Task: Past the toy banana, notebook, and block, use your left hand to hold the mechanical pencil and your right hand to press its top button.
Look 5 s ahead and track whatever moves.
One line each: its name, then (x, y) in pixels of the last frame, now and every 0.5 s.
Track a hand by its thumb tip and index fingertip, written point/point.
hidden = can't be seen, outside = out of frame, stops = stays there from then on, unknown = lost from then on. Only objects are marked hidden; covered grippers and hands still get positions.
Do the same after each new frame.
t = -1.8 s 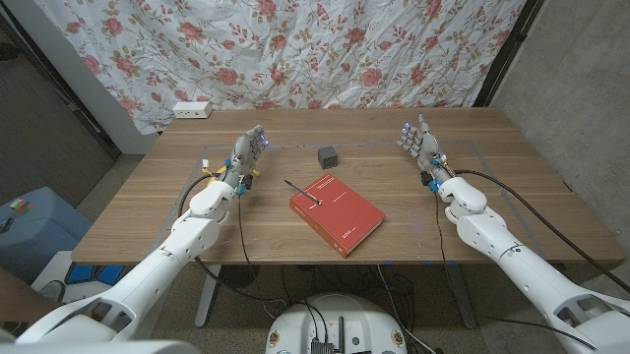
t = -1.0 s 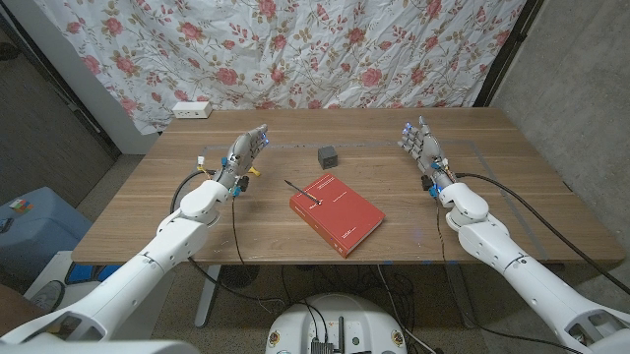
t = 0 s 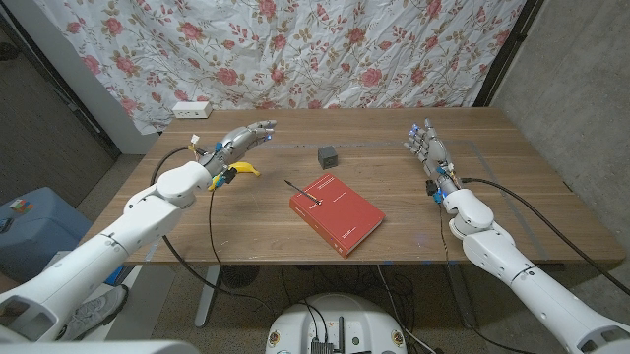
left robot hand: (273, 130)/(276, 122) (277, 135)/(282, 124) (285, 143)/(290, 131) (290, 151)/(296, 137) (290, 160)/(300, 144) (286, 170)/(300, 152) (284, 177)/(300, 159) (285, 183)/(301, 165) (287, 189)/(304, 171) (287, 193)/(304, 178) (286, 195)/(302, 183)
right robot hand: (427, 120)/(414, 126) (426, 120)/(414, 126) (432, 121)/(418, 128) (438, 122)/(422, 130) (443, 123)/(426, 131) (445, 123)/(429, 131) (445, 122)/(429, 130) (446, 123)/(429, 130) (448, 124)/(432, 131) (450, 126)/(435, 132) (452, 128)/(437, 133)

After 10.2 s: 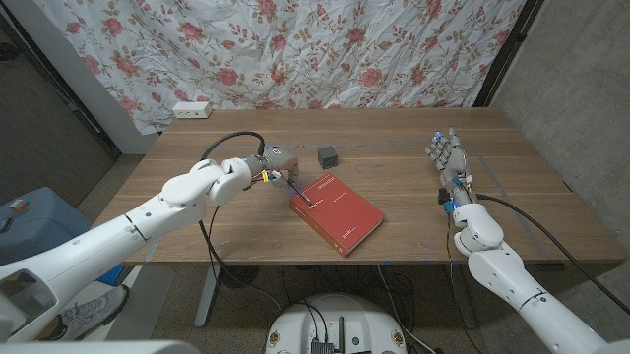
dark mechanical pencil: (299, 192) (298, 189) (298, 185) (299, 181) (302, 176) (308, 170) (314, 164) (320, 160) (325, 156) (331, 153) (334, 151)
left robot hand: (289, 186)/(296, 182) (286, 183)/(293, 179) (285, 181)/(291, 177) (285, 179)/(291, 174) (288, 176)/(293, 171) (294, 172)/(299, 166) (301, 168)/(304, 162) (307, 165)/(309, 158) (312, 164)/(314, 156) (316, 163)/(320, 155) (319, 162)/(324, 154)
right robot hand: (452, 127)/(437, 133) (451, 126)/(436, 131) (449, 124)/(435, 129) (448, 121)/(434, 126) (446, 120)/(432, 123) (443, 119)/(430, 121) (434, 119)/(425, 118) (424, 119)/(419, 111) (415, 121)/(412, 106) (406, 127)/(404, 104) (394, 125)/(396, 104)

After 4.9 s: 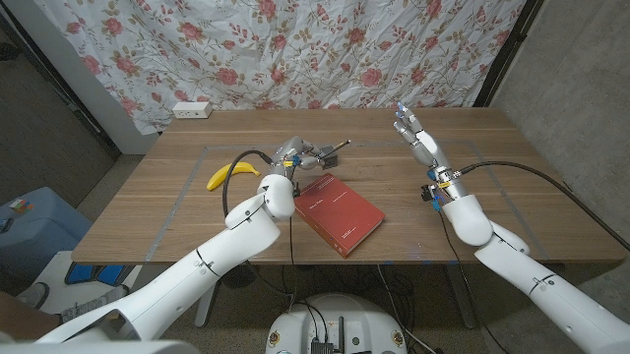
right robot hand: (396, 124)/(399, 103) (387, 129)/(387, 106) (380, 133)/(380, 111) (374, 138)/(374, 115) (367, 142)/(367, 119) (363, 144)/(363, 122) (359, 146)/(359, 124) (357, 147)/(356, 127) stops

